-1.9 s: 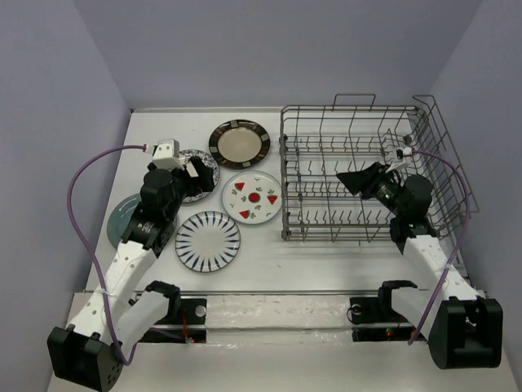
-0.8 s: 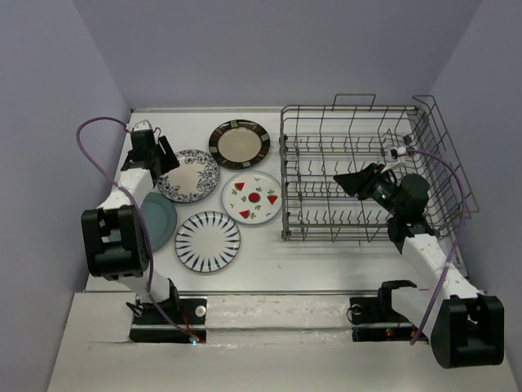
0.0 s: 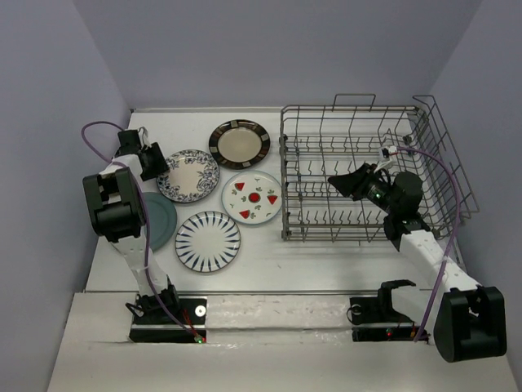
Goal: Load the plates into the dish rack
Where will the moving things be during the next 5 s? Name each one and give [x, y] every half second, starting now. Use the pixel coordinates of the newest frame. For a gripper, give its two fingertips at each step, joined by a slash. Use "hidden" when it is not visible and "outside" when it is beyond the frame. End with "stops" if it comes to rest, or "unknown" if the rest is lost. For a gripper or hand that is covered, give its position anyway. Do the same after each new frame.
blue floral plate: [188, 176] [194, 167] [187, 165] [203, 155] [236, 159] [253, 173] [306, 139] [374, 123] [387, 125] [381, 131] [381, 140]
dark-rimmed beige plate: [239, 144] [247, 137] stops
robot's left gripper: [157, 175]/[169, 169] [166, 168]/[167, 168] [160, 164]/[160, 164] [169, 151]/[170, 151] [197, 145]/[197, 145] [215, 153]/[215, 153] [212, 169]/[227, 177] [228, 200]/[246, 216] [229, 207]/[248, 225] [228, 207]/[247, 224] [224, 205]/[245, 219]
robot's right gripper: [327, 178]/[331, 178] [326, 178]/[330, 177] [320, 179]/[330, 178] [304, 182]/[315, 177] [282, 157]/[292, 151] [270, 165]/[270, 164] [309, 147]/[310, 147] [395, 128]/[398, 129] [403, 119]/[406, 118] [398, 124]/[401, 123] [392, 135]/[397, 135]

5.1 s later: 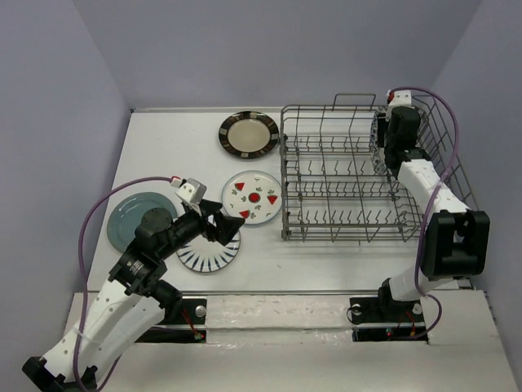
dark-rimmed beige plate: [249, 135] [249, 135] [249, 135] [249, 135] [249, 135] [249, 135] [249, 133] [232, 125] [237, 125] [256, 146] [281, 152]
robot's left gripper: [223, 204]/[244, 218] [227, 202]/[249, 212] [224, 164]/[246, 161] [215, 151]/[230, 139] [220, 143]/[233, 131] [226, 142]/[232, 135] [226, 132]/[226, 132] [208, 133]/[208, 133] [200, 124]/[200, 124] [222, 143]/[222, 143] [221, 155]/[232, 156]
robot's right gripper: [388, 133]/[402, 132] [383, 126]/[409, 131] [361, 134]/[375, 138] [316, 169]/[326, 166] [315, 174]/[324, 169] [311, 174]/[320, 170] [305, 177]/[314, 174] [287, 171]/[298, 168] [281, 150]/[295, 145] [279, 153]/[290, 148] [284, 165]/[285, 165]

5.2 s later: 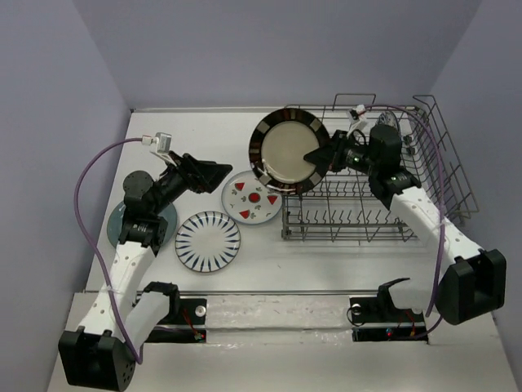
dark-rimmed beige plate: [290, 151] [355, 123] [361, 128] [356, 138] [357, 142] stops
watermelon pattern plate: [252, 197] [252, 197] [252, 197] [252, 197] [252, 197] [252, 197] [252, 197] [252, 196] [245, 189] [224, 170] [229, 155]
robot's left gripper: [215, 162]/[230, 165] [207, 176]/[230, 184] [205, 179]/[230, 187] [205, 179]/[229, 187] [206, 181]/[230, 186] [216, 197]/[238, 196] [217, 193]/[231, 189] [225, 194]/[228, 193] [217, 179]/[219, 178] [194, 165]/[195, 164] [193, 146]/[195, 145]
robot's right gripper: [305, 155]/[306, 155] [367, 127]/[370, 128] [373, 130]/[376, 130] [367, 138]/[370, 138] [355, 129]/[380, 131] [346, 143]/[367, 147] [336, 159]/[346, 159] [331, 160]/[340, 160] [322, 167]/[334, 165] [282, 169]/[293, 162] [261, 158]/[274, 153]

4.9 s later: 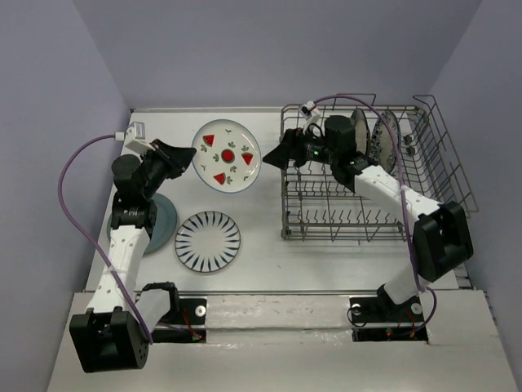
watermelon pattern plate: [227, 156] [240, 151] [258, 144] [311, 121] [328, 130] [334, 129] [330, 136] stops
robot's left gripper: [192, 148]/[193, 148] [200, 141]/[201, 140] [198, 156]/[211, 153] [204, 177]/[228, 182] [205, 180]/[230, 186] [206, 181]/[231, 187] [206, 181]/[231, 187] [207, 181]/[231, 186] [197, 178]/[222, 181] [176, 173]/[204, 172] [177, 173]/[205, 173]
robot's right gripper: [263, 159]/[276, 154] [254, 162]/[261, 158] [272, 160]/[272, 159] [341, 130]/[342, 130] [350, 140]/[352, 140] [351, 138]/[353, 138] [346, 144]/[347, 144] [337, 142]/[351, 143] [310, 138]/[327, 137] [230, 207]/[239, 203] [228, 226]/[238, 222]

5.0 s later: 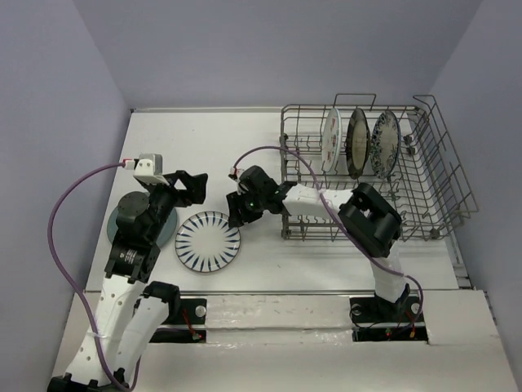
blue striped white plate: [208, 242] [205, 245] [220, 218] [241, 167] [237, 167] [240, 176] [243, 182] [258, 180] [289, 141] [317, 117] [310, 137]
robot's left gripper: [178, 173]/[205, 174] [180, 173]/[207, 175] [185, 174]/[212, 177] [193, 176]/[216, 177] [206, 181]/[224, 179] [220, 179]/[221, 179] [223, 183]/[224, 183] [225, 186]/[232, 190] [216, 182]/[230, 187] [217, 187]/[233, 192] [217, 186]/[233, 191]
robot's right gripper: [228, 227]/[237, 223] [232, 230]/[232, 230] [240, 196]/[240, 196] [268, 156]/[268, 156] [267, 155]/[267, 155] [269, 167]/[269, 167] [262, 175]/[267, 174] [260, 181]/[261, 181] [308, 126]/[310, 126] [325, 114]/[328, 114] [314, 131]/[317, 131]

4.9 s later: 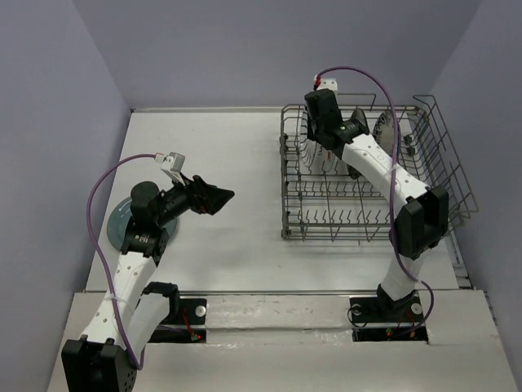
teal plate: [142, 224] [142, 224] [142, 224] [142, 224] [142, 224] [142, 224] [145, 222] [167, 220] [176, 217] [176, 216] [182, 210]
robot's left gripper: [217, 186]/[233, 191] [217, 186]/[233, 191] [215, 186]/[232, 190] [200, 172]/[219, 174] [175, 137]/[197, 143] [184, 146]/[208, 153] [191, 164]/[217, 170] [193, 173]/[218, 178] [194, 176]/[219, 181] [192, 176]/[218, 181] [183, 170]/[210, 174]
robot's right gripper: [317, 127]/[319, 127] [309, 140]/[312, 140] [302, 136]/[317, 136] [281, 136]/[295, 136] [206, 198]/[215, 196] [176, 226]/[184, 226] [171, 227]/[172, 227] [194, 222]/[194, 222] [203, 219]/[211, 222] [202, 216]/[202, 217] [204, 202]/[205, 203]

